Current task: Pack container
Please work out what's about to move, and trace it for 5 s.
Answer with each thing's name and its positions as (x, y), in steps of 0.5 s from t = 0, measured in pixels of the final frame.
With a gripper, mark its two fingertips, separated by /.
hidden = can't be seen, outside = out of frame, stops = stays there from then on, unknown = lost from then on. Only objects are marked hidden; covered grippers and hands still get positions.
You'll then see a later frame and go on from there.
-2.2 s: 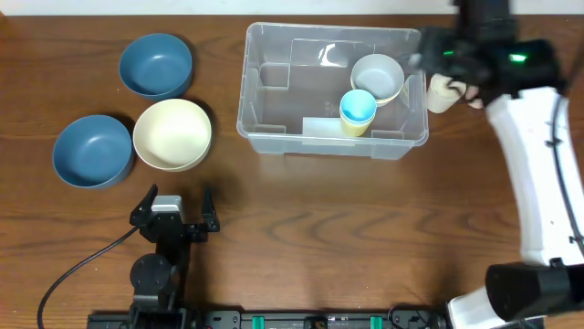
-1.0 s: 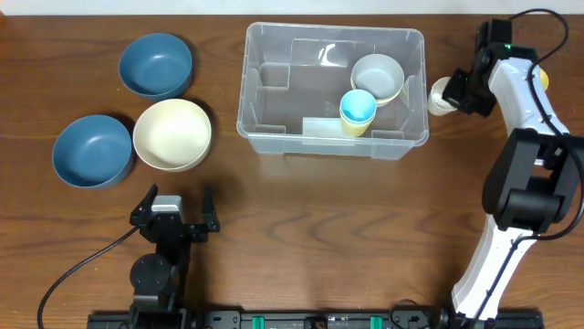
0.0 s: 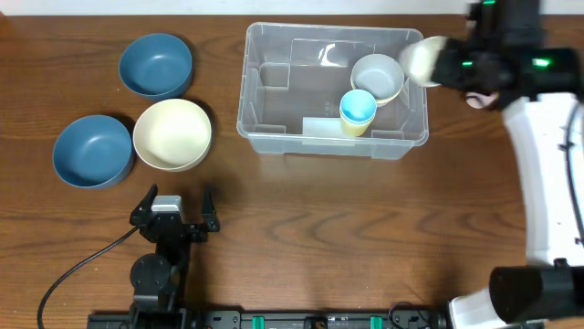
cream cup: (424, 61) (365, 88) (353, 106) stops
pink cup: (485, 87) (485, 87) (485, 87) (485, 87) (484, 87) (480, 88) (474, 82) (461, 47) (392, 67) (358, 86) (357, 95)
robot's right gripper: (435, 68)/(435, 68) (380, 92)/(380, 92) (353, 100)/(384, 102) (443, 47)/(473, 58) (483, 65)/(505, 82) (481, 87)/(499, 102) (483, 106)/(483, 106) (478, 58)/(479, 59) (377, 72)/(379, 72) (380, 90)/(381, 90) (358, 96)/(392, 98)

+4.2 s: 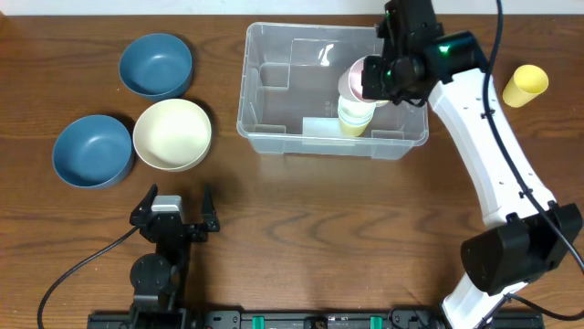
pink cup: (359, 80) (357, 90) (356, 99) stops
yellow cup: (525, 86) (525, 86) (525, 86) (524, 86) (524, 87) (523, 87) (521, 90) (511, 65) (438, 46) (373, 69) (371, 80)
robot's right gripper: (375, 86)/(376, 86) (376, 94)/(379, 94) (355, 94)/(391, 96) (462, 56)/(497, 72) (549, 83)/(576, 108) (539, 84)/(563, 103) (536, 102)/(538, 104) (520, 92)/(520, 92) (452, 30)/(452, 30) (384, 73)/(384, 73) (393, 83)/(393, 83)

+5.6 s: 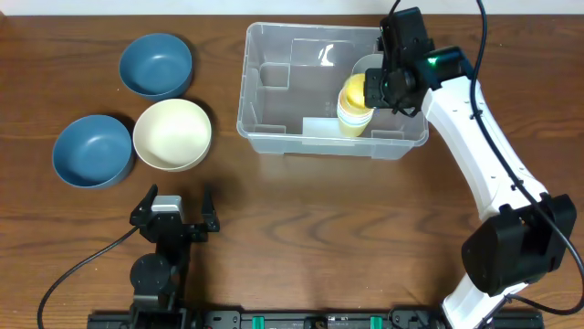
large cream bowl: (172, 135) (172, 135) (172, 135) (172, 135) (172, 135) (172, 135) (172, 135) (172, 135) (169, 140) (152, 131) (165, 75)
robot's left gripper: (158, 184)/(207, 184) (158, 184)/(207, 184) (158, 184)/(207, 184) (157, 184)/(207, 184) (173, 188)/(220, 193) (167, 171)/(217, 175) (176, 133)/(222, 146) (187, 147)/(219, 162) (204, 156)/(207, 157) (195, 146)/(195, 146) (208, 84)/(209, 85)
robot's right gripper: (367, 92)/(392, 92) (364, 75)/(411, 77) (455, 52)/(502, 71) (482, 70)/(531, 90) stops

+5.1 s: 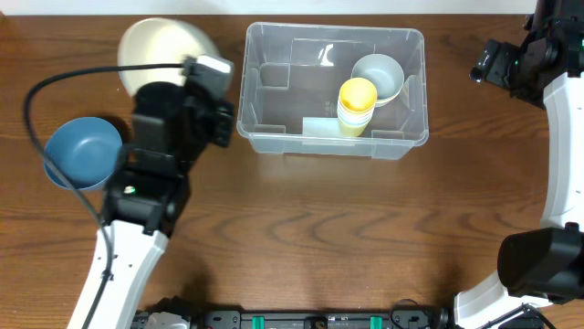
large cream bowl: (169, 62) (246, 45) (282, 49) (288, 69) (293, 70) (301, 96) stops
robot's left gripper: (228, 80)/(229, 80) (311, 56)/(312, 56) (319, 81)/(319, 81) (321, 94)/(321, 95) (324, 93)/(325, 94) (319, 95)/(325, 101) (305, 68)/(318, 78) (156, 63)/(187, 69) (106, 120)/(134, 117) (95, 138)/(121, 132) (113, 144)/(127, 140)

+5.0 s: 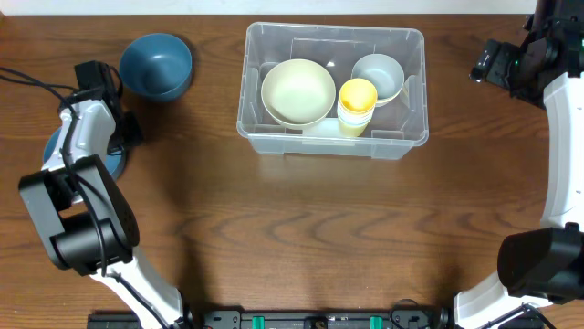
blue bowl: (84, 154) (89, 156) (197, 60) (274, 64) (296, 81) (300, 88) stops
blue bowl: (156, 67) (156, 67) (156, 67) (156, 67) (156, 67) (156, 67) (156, 67) (156, 67) (155, 65) (151, 84) (228, 67)
robot's left gripper: (113, 144)/(127, 140) (127, 136)/(128, 136) (232, 68)/(233, 68) (321, 98)/(322, 98) (321, 98)/(325, 103) (297, 79)/(315, 98) (179, 25)/(211, 36) (171, 55)/(198, 61) (186, 79)/(198, 82) (189, 81)/(190, 81) (269, 52)/(270, 53)

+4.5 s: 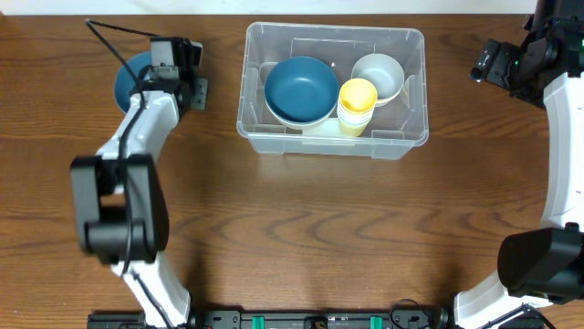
blue bowl: (151, 84) (228, 67) (283, 66) (301, 86) stops
robot's left gripper: (189, 81)/(190, 81) (269, 52)/(270, 53) (324, 89)/(325, 90) (323, 78)/(338, 94) (282, 51)/(313, 75) (201, 72)/(263, 105) (113, 220)/(178, 240) (83, 232)/(139, 212) (126, 186)/(168, 169) (133, 194)/(174, 177) (133, 194)/(175, 178)

